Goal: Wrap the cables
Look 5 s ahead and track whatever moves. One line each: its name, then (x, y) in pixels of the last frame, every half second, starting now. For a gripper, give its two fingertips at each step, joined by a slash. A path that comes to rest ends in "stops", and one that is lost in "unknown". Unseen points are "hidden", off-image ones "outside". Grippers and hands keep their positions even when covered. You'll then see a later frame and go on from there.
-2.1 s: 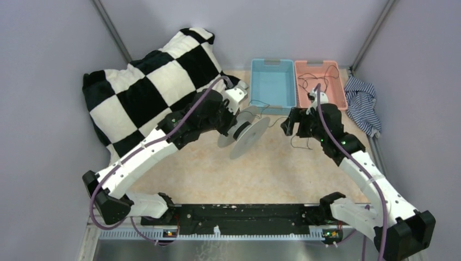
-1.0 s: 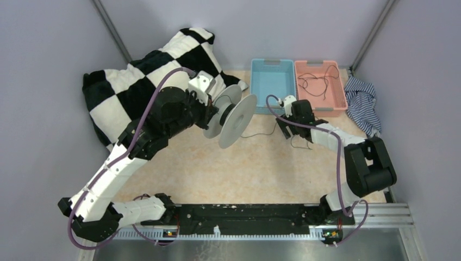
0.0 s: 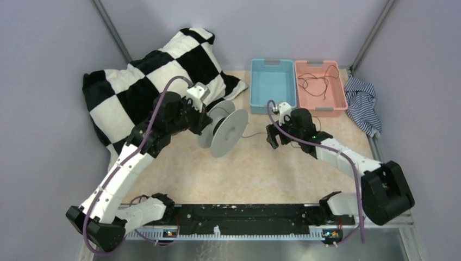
grey spool: (223, 128) (217, 121) (214, 120) (208, 115) (202, 91) (196, 75) (197, 76) (208, 94) (226, 123) (229, 141) (223, 144)
thin black cable: (266, 133) (262, 129) (259, 127) (257, 126) (241, 137) (231, 144) (245, 144) (256, 139) (258, 145) (267, 121) (273, 117)
robot's left gripper: (211, 119)/(211, 119) (202, 112)/(202, 112) (201, 112)/(201, 112) (195, 110)/(195, 110) (186, 79)/(186, 79) (181, 75)/(181, 75) (183, 72)/(183, 72) (197, 82)/(197, 82) (221, 112)/(221, 112) (222, 127)/(222, 127) (217, 130)/(217, 130)
robot's right gripper: (267, 139)/(281, 130) (264, 136)/(274, 124) (259, 135)/(267, 127) (265, 136)/(265, 136) (254, 167)/(254, 167) (251, 174)/(251, 174) (270, 178)/(270, 177) (277, 149)/(277, 149) (241, 117)/(241, 117) (274, 72)/(274, 72) (294, 81)/(294, 81)

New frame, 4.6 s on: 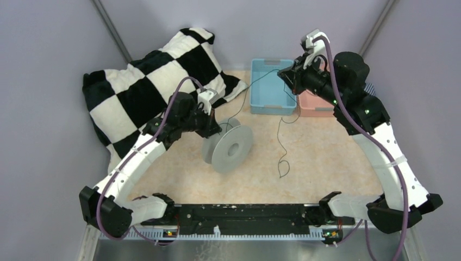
grey spool: (228, 145) (221, 143) (223, 139) (227, 124) (230, 102) (226, 97) (225, 104) (223, 114) (225, 127) stops
thin black cable: (270, 112) (274, 119) (278, 128) (277, 128) (270, 128) (257, 137) (250, 148) (251, 147) (254, 145) stops
robot's left gripper: (221, 129)/(221, 129) (215, 129)/(215, 129) (217, 125)/(217, 125) (215, 107)/(215, 107) (213, 87)/(213, 87) (204, 87)/(204, 87) (209, 97)/(209, 97) (213, 106)/(213, 106) (218, 116)/(218, 116) (218, 119)/(218, 119) (218, 112)/(218, 112)
robot's right gripper: (279, 72)/(279, 71) (299, 84)/(299, 83) (302, 104)/(302, 104) (299, 121)/(300, 121) (278, 132)/(278, 132) (255, 139)/(255, 139) (226, 132)/(227, 132) (225, 117)/(226, 117) (241, 103)/(242, 103) (250, 109)/(250, 109) (259, 114)/(278, 108)

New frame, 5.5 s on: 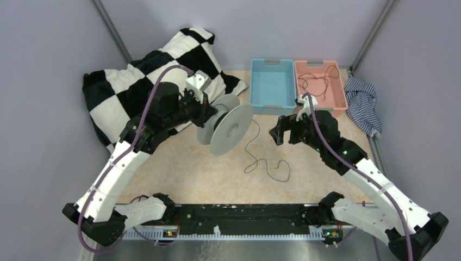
grey spool: (225, 124) (220, 113) (219, 110) (219, 100) (210, 94) (213, 102) (223, 118) (228, 124) (225, 116) (223, 104) (219, 92)
thin black cable: (254, 149) (252, 146) (248, 145) (240, 143) (229, 147) (233, 144) (235, 121) (246, 125) (246, 126) (236, 121) (230, 109)
robot's left gripper: (216, 110)/(216, 110) (208, 99)/(208, 99) (206, 98)/(206, 98) (209, 93)/(209, 93) (195, 88)/(195, 88) (200, 93)/(200, 93) (214, 105)/(214, 105) (219, 111)/(219, 111) (212, 104)/(212, 104) (207, 91)/(207, 91) (201, 79)/(201, 79)
robot's right gripper: (271, 130)/(291, 124) (256, 160)/(273, 151) (246, 157)/(256, 156) (247, 156)/(247, 156) (231, 172)/(231, 172) (225, 137)/(225, 137) (231, 101)/(231, 101) (252, 102)/(252, 102) (258, 117)/(258, 117) (248, 134)/(259, 127) (246, 134)/(257, 129)

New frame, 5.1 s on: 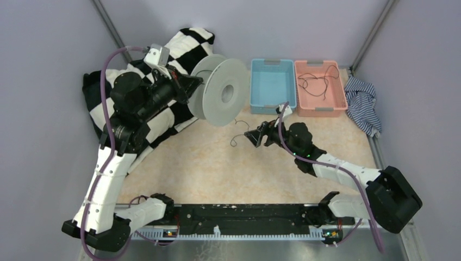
grey spool: (218, 89) (219, 86) (220, 84) (220, 83) (222, 96) (227, 111) (234, 123) (235, 122) (234, 107) (232, 98) (230, 94)
thin black cable: (228, 107) (230, 113) (229, 111) (228, 116) (232, 125) (241, 119) (248, 107) (252, 116) (246, 111) (242, 106) (239, 99)
robot's left gripper: (201, 78)/(201, 78) (201, 74)/(201, 74) (202, 74)/(202, 74) (206, 72)/(206, 72) (209, 90)/(209, 90) (220, 98)/(220, 98) (226, 109)/(226, 109) (225, 108)/(225, 108) (221, 91)/(221, 91) (217, 84)/(217, 84) (216, 81)/(216, 81)
robot's right gripper: (245, 132)/(257, 127) (244, 138)/(256, 130) (243, 127)/(243, 127) (242, 149)/(242, 149) (233, 136)/(233, 136) (231, 103)/(231, 102) (250, 89)/(250, 89) (260, 109)/(263, 107) (262, 131)/(271, 127) (267, 129)/(279, 124) (263, 124)/(273, 120)

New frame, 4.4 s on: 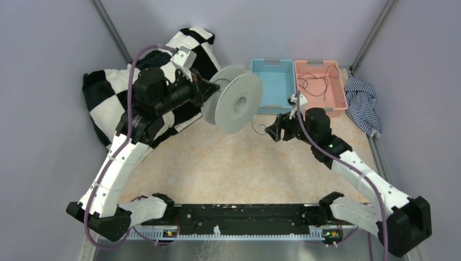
grey spool: (232, 99) (231, 94) (230, 93) (230, 92) (230, 86) (225, 90) (224, 98) (224, 106) (227, 115) (232, 121) (233, 120)
thin black cable: (242, 107) (239, 99) (238, 98) (239, 99) (236, 99) (223, 103) (220, 98) (217, 93) (228, 94) (233, 99) (237, 101)
robot's left gripper: (218, 85)/(218, 85) (216, 81)/(216, 81) (216, 79)/(216, 79) (216, 79)/(216, 79) (214, 74)/(214, 74) (210, 82)/(210, 82) (204, 86)/(204, 86) (211, 95)/(211, 95) (217, 104)/(217, 104) (222, 108)/(222, 108) (223, 104)/(223, 104)
robot's right gripper: (266, 128)/(277, 124) (263, 123)/(274, 120) (261, 119)/(271, 117) (262, 114)/(263, 114) (261, 126)/(261, 126) (229, 138)/(229, 138) (202, 100)/(202, 100) (211, 83)/(211, 83) (240, 78)/(241, 78) (248, 83)/(248, 83) (259, 94)/(259, 94)

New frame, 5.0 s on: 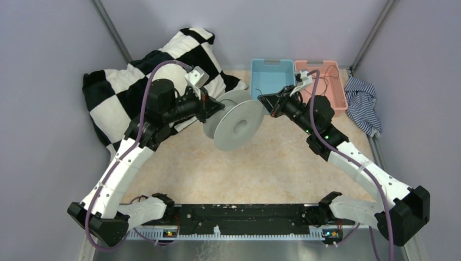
grey spool: (233, 120) (233, 119) (234, 121) (235, 121) (236, 120) (237, 123) (242, 134) (244, 129) (245, 123) stops
thin black cable: (238, 102) (237, 103) (239, 105) (241, 107) (239, 109) (238, 111) (243, 121) (245, 116) (244, 111) stops
robot's left gripper: (223, 104)/(223, 104) (225, 104)/(225, 104) (226, 106)/(226, 106) (227, 105)/(227, 105) (226, 103)/(226, 103) (228, 107)/(228, 107) (235, 117)/(235, 117) (237, 108)/(237, 108) stops
robot's right gripper: (259, 96)/(260, 96) (259, 98)/(260, 97) (259, 103)/(260, 103) (259, 110)/(261, 109) (258, 120)/(264, 119) (270, 118)/(286, 115) (292, 117)/(314, 111) (287, 119)/(306, 116) (276, 123)/(282, 126) (272, 121)/(273, 126) (264, 125)/(264, 126)

